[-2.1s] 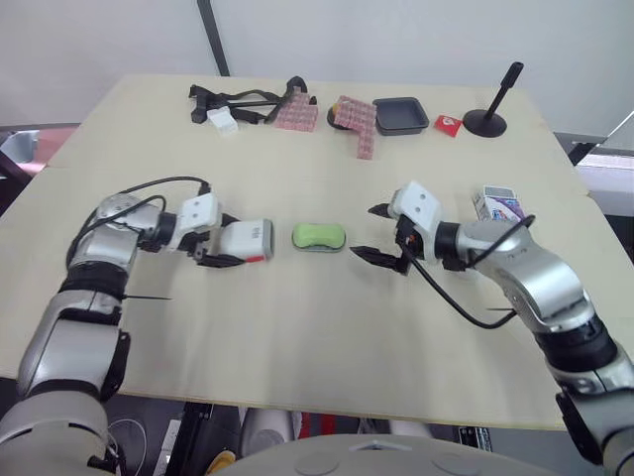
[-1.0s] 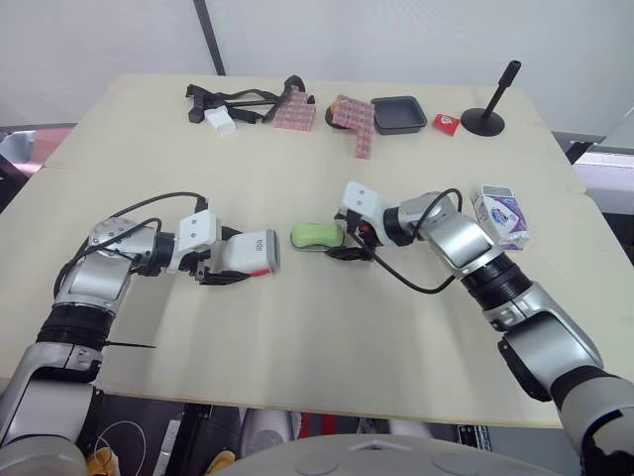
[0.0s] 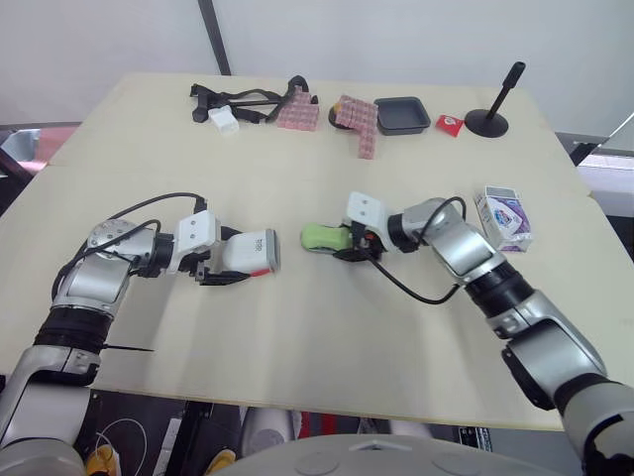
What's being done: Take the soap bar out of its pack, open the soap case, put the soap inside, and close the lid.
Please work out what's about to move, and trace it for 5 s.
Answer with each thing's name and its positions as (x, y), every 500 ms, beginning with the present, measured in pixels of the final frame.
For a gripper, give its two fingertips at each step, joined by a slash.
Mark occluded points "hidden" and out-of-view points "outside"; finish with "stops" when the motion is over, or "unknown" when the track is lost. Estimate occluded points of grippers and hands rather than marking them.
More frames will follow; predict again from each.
green soap bar: (328, 239) (383, 242) (375, 251) (364, 252) (348, 251) (332, 252) (323, 250) (326, 248) (325, 246) (323, 244) (322, 241)
white soap case with red latch: (251, 253) (271, 251) (300, 250) (309, 250) (318, 251) (323, 252) (318, 250) (321, 248) (321, 247) (317, 245) (317, 242)
left gripper: (251, 276)/(247, 235) (270, 273)/(267, 232) (298, 272)/(296, 231) (306, 272)/(304, 231) (316, 273)/(314, 232) (321, 274)/(319, 233) (316, 272)/(314, 231) (318, 269)/(316, 229) (319, 269)/(317, 228) (315, 266)/(313, 225) (315, 264)/(313, 222)
right gripper: (332, 255)/(339, 227) (387, 260)/(395, 231) (379, 270)/(387, 240) (370, 271)/(377, 240) (360, 270)/(363, 235) (359, 268)/(361, 223) (386, 254)/(391, 230) (367, 251)/(370, 242) (356, 247)/(357, 241) (370, 247)/(373, 236) (374, 251)/(379, 239)

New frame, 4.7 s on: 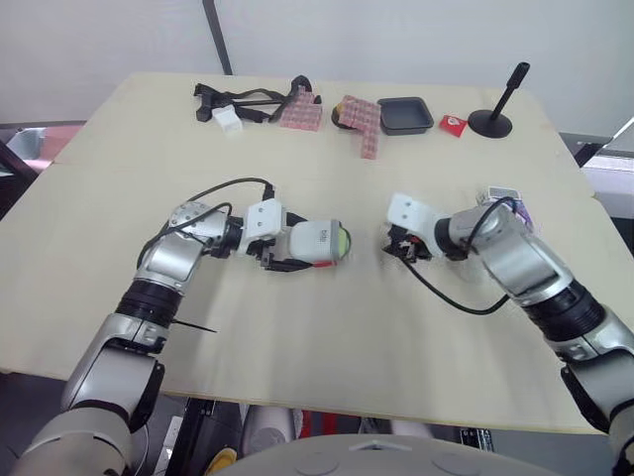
green soap bar: (321, 242) (323, 240) (326, 239) (328, 237) (330, 237) (332, 236) (355, 229) (383, 221) (395, 228) (389, 237) (377, 243)
white soap case with red latch: (315, 243) (318, 241) (320, 240) (323, 238) (325, 238) (327, 237) (349, 231) (375, 224) (388, 231) (385, 239) (374, 245)
left gripper: (313, 265)/(311, 223) (316, 264)/(314, 222) (320, 263)/(317, 220) (323, 262)/(320, 219) (326, 261)/(323, 219) (328, 261)/(325, 218) (325, 252)/(315, 213) (320, 242)/(301, 206) (323, 257)/(303, 221) (337, 269)/(322, 229) (353, 271)/(344, 226)
right gripper: (382, 249)/(387, 234) (368, 252)/(373, 242) (353, 255)/(360, 250) (339, 258)/(346, 258) (331, 250)/(339, 254) (323, 242)/(333, 251) (341, 237)/(352, 240) (366, 233)/(377, 228) (385, 245)/(396, 223) (389, 256)/(395, 225) (382, 262)/(383, 230)

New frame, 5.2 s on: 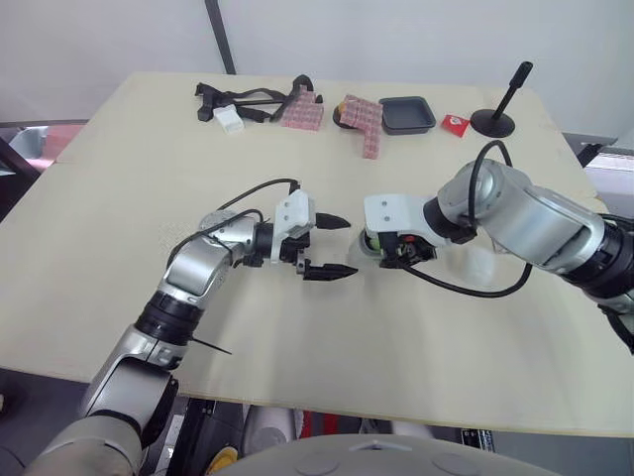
green soap bar: (372, 245) (371, 245) (369, 245) (369, 245) (363, 238) (347, 227) (343, 242) (341, 248) stops
white soap case with red latch: (371, 247) (369, 247) (368, 247) (368, 247) (362, 240) (346, 230) (343, 244) (341, 250) stops
white soap case lid: (477, 266) (477, 266) (477, 266) (477, 266) (477, 266) (477, 266) (491, 273) (493, 272) (494, 271) (477, 264) (436, 243)
left gripper: (359, 270)/(352, 225) (371, 270)/(363, 224) (374, 263)/(368, 227) (374, 260)/(369, 232) (369, 252)/(362, 225) (350, 242)/(342, 216) (346, 256)/(338, 229) (344, 262)/(336, 236) stops
right gripper: (378, 265)/(378, 232) (376, 261)/(375, 231) (372, 262)/(371, 231) (372, 262)/(371, 231) (371, 271)/(369, 222) (408, 251)/(415, 213) (441, 257)/(461, 218) (467, 269)/(483, 235) (473, 276)/(488, 248) (463, 275)/(478, 247) (427, 259)/(442, 228)

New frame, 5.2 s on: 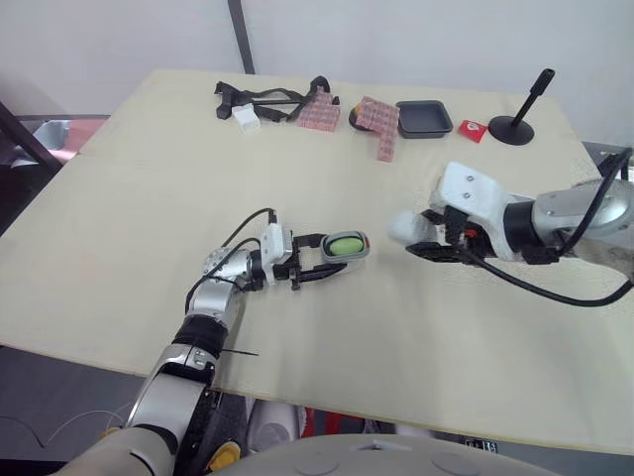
green soap bar: (345, 251) (371, 256) hidden hidden hidden hidden hidden hidden hidden (369, 252) (369, 252)
white soap case with red latch: (345, 253) (369, 258) stops
white soap case lid: (413, 230) (389, 226) (382, 239) (378, 245) (376, 246) (373, 247) (372, 246) (371, 246) (370, 242) (369, 235) (367, 232)
left gripper: (348, 265)/(341, 239) (372, 270)/(367, 243) (374, 269)/(368, 241) (374, 268)/(369, 241) (374, 268)/(369, 241) (374, 268)/(369, 241) (373, 267)/(367, 240) stops
right gripper: (405, 248)/(420, 215) (389, 244)/(393, 207) (384, 256)/(386, 221) (381, 263)/(383, 225) (379, 266)/(380, 223) (377, 269)/(377, 220) (380, 251)/(381, 224) (383, 233)/(385, 228) (368, 241)/(370, 236) (366, 249)/(368, 244) (365, 219)/(367, 215)

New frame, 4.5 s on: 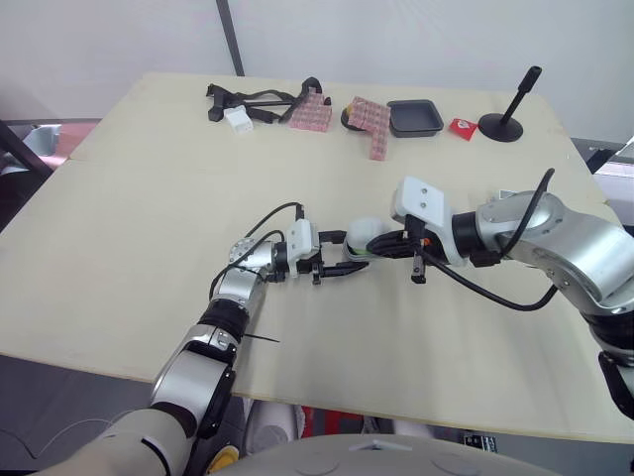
right gripper: (366, 249)/(368, 244) (365, 219)/(367, 215) (363, 194)/(365, 189) (358, 188)/(362, 180) (361, 197)/(371, 184) (359, 209)/(368, 198) (358, 221)/(368, 206) (358, 233)/(368, 213) (356, 242)/(366, 218) (358, 248)/(365, 220) (357, 254)/(363, 225)

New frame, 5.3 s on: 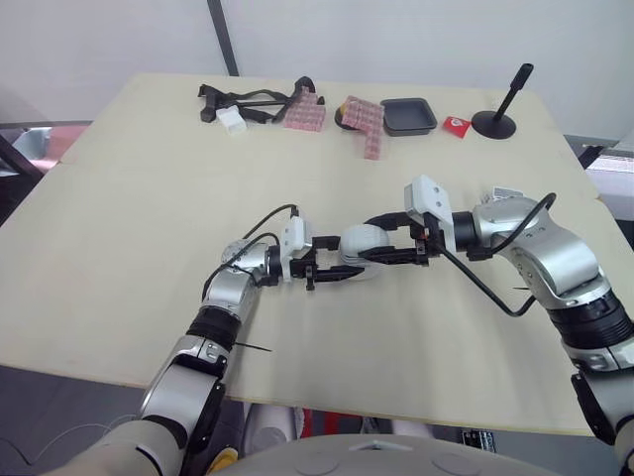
white soap case with red latch: (363, 259) (363, 259) (363, 259) (363, 259) (363, 259) (363, 259) (363, 259) (363, 259) (359, 256) (343, 239) (333, 229)
white soap case lid: (364, 242) (365, 248) (365, 248) (365, 248) (365, 247) (365, 247) (365, 247) (365, 247) (361, 242) (343, 218) (333, 203)
left gripper: (366, 269)/(360, 242) (366, 269)/(360, 242) (366, 269)/(360, 242) (366, 269)/(360, 242) (366, 267)/(360, 241) (366, 268)/(360, 241) (366, 268)/(360, 241) (366, 269)/(360, 242) (362, 264)/(357, 239) (347, 243)/(341, 223) (338, 230)/(332, 213)
right gripper: (357, 254)/(363, 225) (358, 275)/(359, 230) (372, 269)/(377, 225) (398, 222)/(403, 196) (376, 235)/(378, 227) (366, 243)/(368, 239) (363, 239)/(365, 235) (364, 239)/(366, 235) (369, 240)/(374, 233) (384, 246)/(404, 223) (393, 249)/(422, 217)

